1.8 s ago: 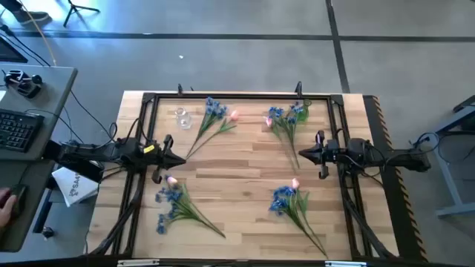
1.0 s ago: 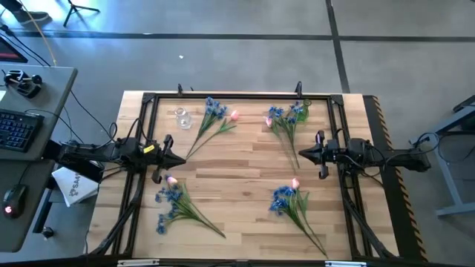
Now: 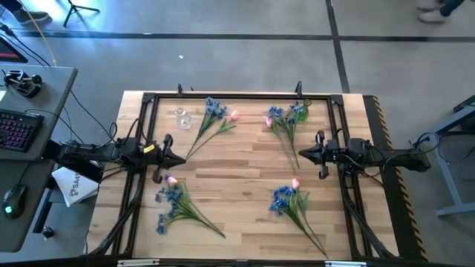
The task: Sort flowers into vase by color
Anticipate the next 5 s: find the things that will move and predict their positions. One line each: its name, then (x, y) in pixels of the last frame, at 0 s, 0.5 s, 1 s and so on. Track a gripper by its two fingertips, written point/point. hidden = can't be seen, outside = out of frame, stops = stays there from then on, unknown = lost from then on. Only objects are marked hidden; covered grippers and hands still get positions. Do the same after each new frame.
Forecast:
green glass vase: (303, 112) (303, 112) (303, 112) (303, 112) (303, 112) (303, 112) (303, 112) (303, 111) (295, 115) (272, 133) (249, 150)
robot's right gripper: (298, 153)/(298, 153) (298, 153)/(298, 153) (300, 150)/(300, 150) (299, 151)/(299, 150) (300, 126)/(306, 123) (300, 109)/(312, 107) (298, 106)/(308, 105) (300, 103)/(304, 102) (301, 95)/(305, 94) (260, 124)/(263, 121) (234, 154)/(236, 150)

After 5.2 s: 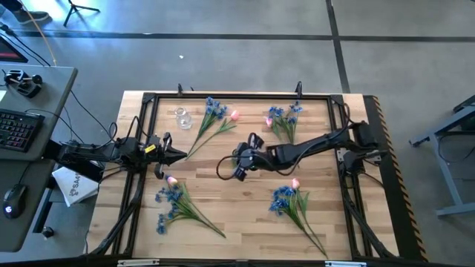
pink tulip: (304, 210) (304, 210) (304, 210) (304, 210) (304, 210) (304, 210) (304, 210) (304, 210) (301, 201) (299, 193) (293, 175)
robot's right gripper: (234, 156)/(236, 152) (235, 153)/(239, 148) (236, 154)/(240, 149) (235, 156)/(242, 146) (253, 165)/(260, 155) (288, 199)/(296, 189) (305, 218)/(313, 210) (302, 210)/(307, 206) (304, 208)/(304, 207) (300, 201)/(300, 201) (284, 170)/(284, 170)

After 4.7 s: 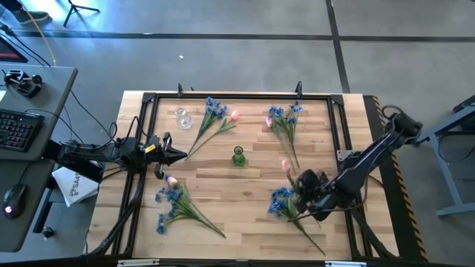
pink tulip: (298, 189) (289, 166) (281, 144) (272, 121) (259, 125) (254, 130) (256, 134) (257, 139) stops
robot's left gripper: (187, 155)/(187, 155) (187, 155)/(187, 155) (187, 155)/(187, 155) (187, 154)/(187, 154) (187, 153)/(187, 153) (187, 153)/(187, 153) (187, 153)/(187, 153) (187, 153)/(187, 153) (187, 153)/(187, 153) (188, 148)/(188, 148) (198, 147)/(198, 147)
robot's right gripper: (294, 188)/(294, 188) (275, 166)/(275, 166) (259, 153)/(259, 153) (262, 127)/(262, 127) (248, 132)/(248, 132) (246, 135)/(246, 133) (246, 141)/(249, 132) (256, 141)/(259, 129) (272, 143)/(274, 131) (285, 158)/(288, 148) (271, 172)/(276, 163)

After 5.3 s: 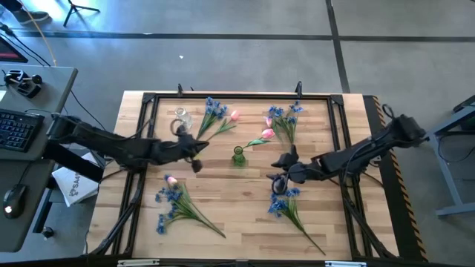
blue flower bunch: (210, 117) (210, 117) (210, 117) (213, 119) (217, 122) (223, 111) (206, 89) (158, 80) (160, 79) (165, 76) (173, 78)
robot's left gripper: (209, 143)/(209, 143) (214, 133)/(215, 133) (202, 128)/(208, 133) (200, 129)/(206, 134) (206, 134)/(207, 135) (216, 121)/(216, 121) (202, 101)/(202, 101) (168, 93)/(168, 93) (169, 91)/(169, 91) (172, 89)/(172, 89) (177, 91)/(177, 91)

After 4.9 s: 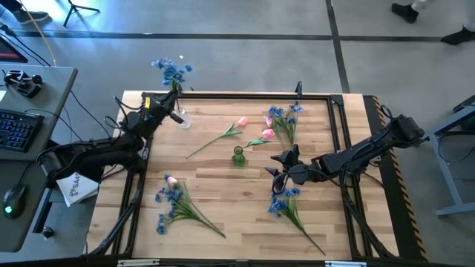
blue flower bunch: (172, 78) (178, 79) (183, 84) (183, 89) stops
robot's left gripper: (177, 90)/(177, 90) (179, 93)/(180, 93) (180, 96)/(183, 99) (181, 99)/(186, 104) (173, 102)/(180, 107) (165, 100)/(171, 106) (165, 115)/(164, 126) (181, 141)/(177, 152) (207, 151)/(207, 163) (208, 150)/(211, 160) (211, 147)/(215, 156)
robot's right gripper: (265, 168)/(271, 158) (265, 168)/(270, 158) (264, 168)/(270, 158) (264, 167)/(270, 158) (264, 167)/(270, 158) (264, 167)/(270, 158) (264, 167)/(270, 158) (264, 167)/(270, 158) (276, 178)/(282, 169) (278, 153)/(286, 146) (279, 145)/(286, 141)

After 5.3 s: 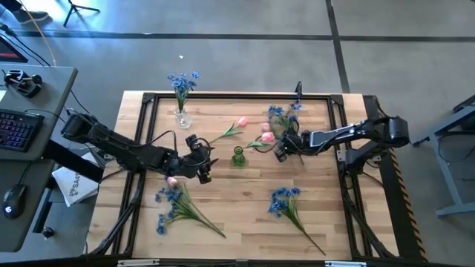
pink tulip: (278, 140) (287, 136) (286, 143) (269, 162) (249, 181) (237, 190) (234, 188) (224, 177) (217, 152) (222, 143) (224, 142)
robot's left gripper: (215, 149)/(218, 158) (216, 152)/(218, 161) (225, 157)/(226, 167) (233, 165)/(232, 177) (238, 181)/(236, 192) (247, 183)/(244, 194) (246, 187)/(245, 191) (239, 176)/(239, 176) (224, 143)/(224, 143) (230, 142)/(230, 142) (233, 138)/(233, 140)
robot's right gripper: (286, 146)/(286, 145) (292, 142)/(292, 142) (294, 148)/(294, 148) (275, 192)/(275, 192) (253, 189)/(253, 189) (246, 189)/(246, 189) (244, 184)/(244, 184) (250, 164)/(252, 160) (266, 168)/(272, 159) stops

